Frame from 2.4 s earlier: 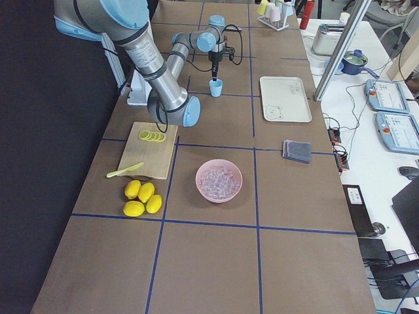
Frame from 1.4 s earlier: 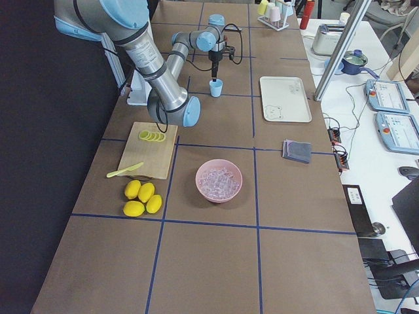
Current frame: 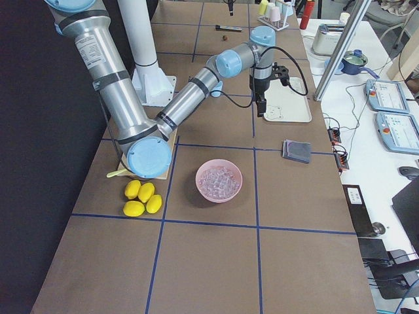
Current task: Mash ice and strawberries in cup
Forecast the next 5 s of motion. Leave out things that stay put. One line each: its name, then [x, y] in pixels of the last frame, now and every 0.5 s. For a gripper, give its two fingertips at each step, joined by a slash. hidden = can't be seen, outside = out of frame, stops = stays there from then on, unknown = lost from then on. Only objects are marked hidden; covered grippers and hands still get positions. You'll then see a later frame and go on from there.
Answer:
robot's left gripper: [231, 10]/[231, 16] [229, 18]/[229, 25] [228, 27]/[228, 33] [226, 31]/[227, 38] [225, 34]/[226, 41] [225, 34]/[226, 41] [225, 35]/[226, 41] [225, 36]/[226, 41] stops
robot's right gripper: [255, 99]/[258, 113] [256, 139]/[263, 158] [246, 170]/[252, 192] [242, 175]/[248, 197] stops

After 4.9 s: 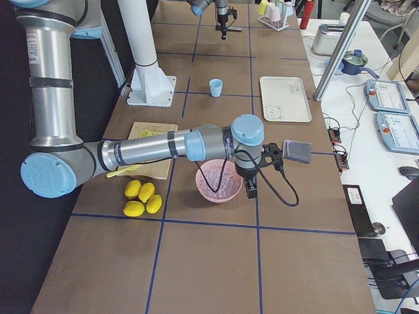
small red strawberry: [223, 37] [226, 44] [228, 51] [229, 58] [225, 66] [220, 74] [217, 78] hidden hidden hidden hidden
robot's left gripper: [223, 39]/[224, 41] [229, 38]/[229, 40] [231, 47]/[232, 49] [229, 60]/[231, 62] [220, 75]/[222, 77] [216, 79]/[218, 81] [215, 78]/[217, 82] [214, 74]/[218, 81] [224, 64]/[226, 71] [236, 42]/[236, 50] [238, 25]/[236, 32]
robot's right gripper: [244, 173]/[250, 195] [243, 175]/[248, 197] [236, 182]/[241, 204] [226, 192]/[231, 215] [222, 197]/[227, 220] [222, 197]/[226, 220] [222, 197]/[227, 220] [222, 197]/[227, 220] [223, 199]/[227, 222] [226, 197]/[230, 220] [227, 196]/[232, 219]

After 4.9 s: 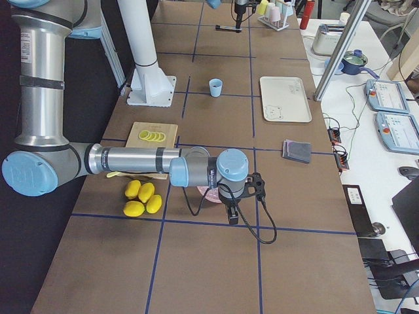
metal muddler with black tip: [228, 28] [228, 28] [228, 28] [228, 28] [228, 28] [228, 28] [228, 28] [228, 29] [228, 29] [232, 26] [236, 22]
robot's left gripper: [239, 28]/[237, 35] [233, 19]/[231, 26] [232, 18]/[231, 25] [234, 21]/[232, 28] [236, 25]/[236, 31] [237, 26]/[237, 32] [236, 28]/[236, 34] [235, 29]/[235, 34] [235, 31]/[235, 33] [236, 31]/[236, 32] [244, 24]/[244, 25]
robot's right gripper: [227, 196]/[231, 219] [229, 194]/[234, 217] [230, 193]/[234, 216] [230, 193]/[235, 216] [232, 192]/[236, 215] [233, 192]/[237, 214] [233, 191]/[238, 214] [233, 191]/[238, 214] [233, 191]/[238, 214] stops

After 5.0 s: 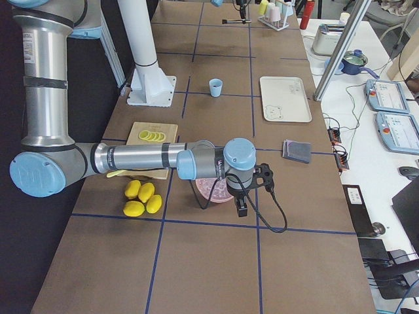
metal muddler with black tip: [236, 22] [245, 16] [246, 19] [235, 30] [226, 40] [224, 44] [222, 49] [223, 49] [225, 51] [225, 59] [223, 64]
robot's left gripper: [245, 23]/[245, 25] [257, 15]/[255, 16] [258, 21]/[255, 23] [246, 26]/[244, 27] [234, 36]/[231, 36] [234, 38]/[231, 38] [228, 44]/[225, 45] [229, 38]/[226, 40] [230, 41]/[227, 43] [230, 49]/[228, 51] [228, 56]/[226, 58]

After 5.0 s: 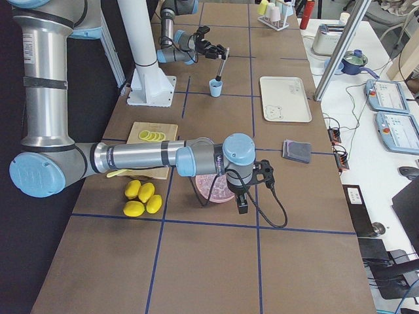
metal muddler with black tip: [223, 65] [222, 68] [221, 70] [220, 73] [220, 71] [222, 65] [223, 50] [225, 32] [238, 30] stops
robot's left gripper: [228, 56]/[225, 58] [228, 60]/[226, 62] [228, 63]/[225, 65] [227, 65]/[224, 67] [226, 65]/[224, 68] [227, 60]/[224, 62] [228, 42]/[225, 43] [233, 22]/[230, 23] [245, 22]/[242, 23] [254, 23]/[252, 24] [247, 27]/[246, 27]

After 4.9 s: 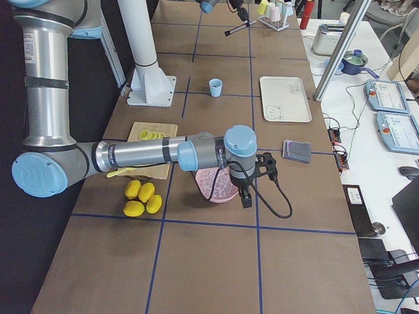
metal muddler with black tip: [240, 28] [235, 25] [230, 24] [229, 25] [228, 25] stops
robot's left gripper: [249, 27]/[248, 28] [241, 25]/[241, 26] [238, 26]/[238, 27] [236, 27]/[236, 29] [236, 27]/[235, 29] [236, 26]/[236, 28] [236, 26]/[236, 29] [236, 25]/[235, 29] [236, 22]/[235, 29] [237, 18]/[235, 25] [237, 4]/[234, 10]

